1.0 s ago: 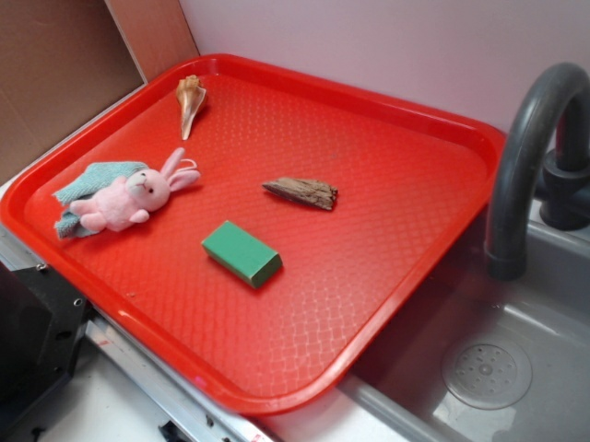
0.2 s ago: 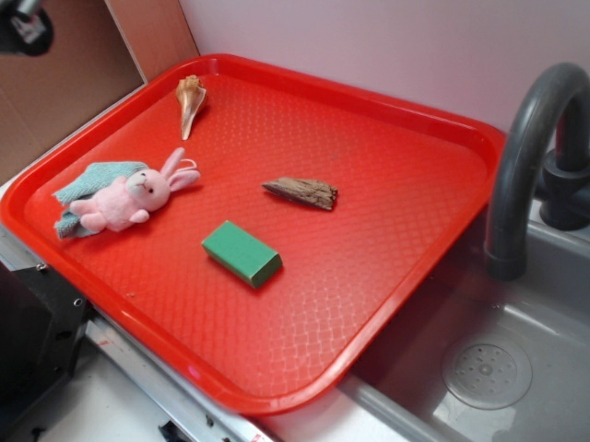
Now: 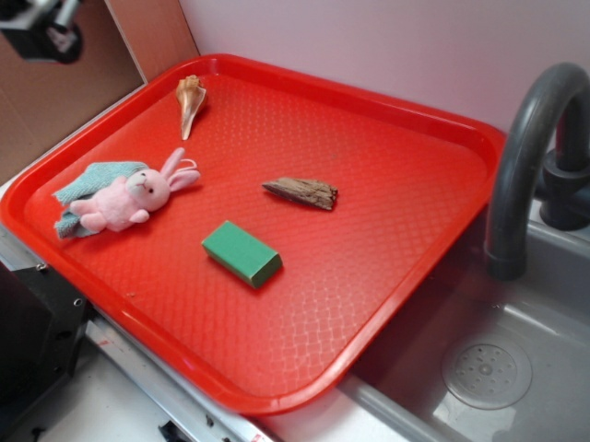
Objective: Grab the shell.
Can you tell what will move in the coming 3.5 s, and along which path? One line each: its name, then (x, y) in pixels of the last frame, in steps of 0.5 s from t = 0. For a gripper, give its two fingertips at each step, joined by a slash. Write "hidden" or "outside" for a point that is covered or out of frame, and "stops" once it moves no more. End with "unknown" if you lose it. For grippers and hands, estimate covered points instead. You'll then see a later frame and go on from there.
tan spiral seashell: (190, 103) (190, 103) (190, 103) (190, 103) (188, 101) (184, 99) (163, 74) (123, 16)
robot's right gripper: outside/(65, 66) (66, 74)/(133, 71) (117, 88)/(174, 82) (146, 96)/(200, 92) (169, 112)/(218, 108) (177, 114)/(218, 111) (158, 79)/(203, 75) (122, 33)/(173, 28)

